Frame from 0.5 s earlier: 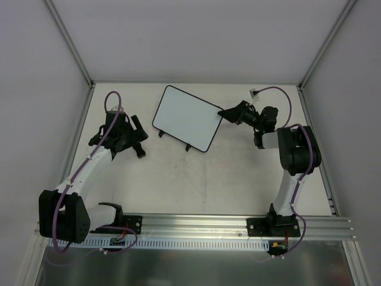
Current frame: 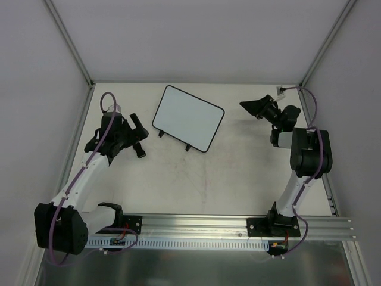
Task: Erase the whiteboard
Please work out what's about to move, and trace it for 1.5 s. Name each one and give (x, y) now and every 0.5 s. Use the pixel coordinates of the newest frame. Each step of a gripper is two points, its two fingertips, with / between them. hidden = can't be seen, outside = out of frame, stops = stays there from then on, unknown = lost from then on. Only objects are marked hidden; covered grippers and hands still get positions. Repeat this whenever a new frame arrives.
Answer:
left gripper: (133, 114)/(148, 134) (124, 113)/(146, 127) (123, 122)/(148, 134) (124, 132)/(148, 143)
right gripper: (240, 104)/(240, 102) (248, 96)/(258, 90) (232, 139)/(246, 133) (229, 153)/(244, 147)

